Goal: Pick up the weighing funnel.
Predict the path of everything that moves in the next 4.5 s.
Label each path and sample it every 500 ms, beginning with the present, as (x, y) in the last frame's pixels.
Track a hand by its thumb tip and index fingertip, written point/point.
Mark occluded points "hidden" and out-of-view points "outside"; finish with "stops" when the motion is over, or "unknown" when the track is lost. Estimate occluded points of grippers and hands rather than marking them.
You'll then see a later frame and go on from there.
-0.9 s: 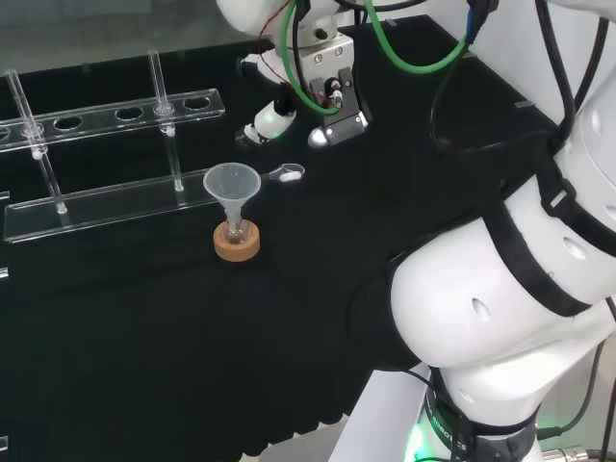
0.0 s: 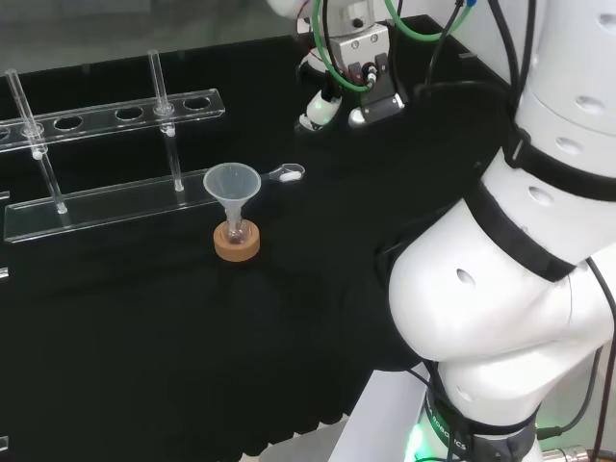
white robot hand: (300, 75)/(299, 129) (307, 108)/(304, 153) (291, 131)/(286, 175) (283, 141)/(284, 179) (279, 147)/(283, 186) (281, 154)/(284, 188) (282, 158)/(284, 188) (284, 161)/(285, 187) (287, 160)/(287, 183) (289, 160)/(289, 181)

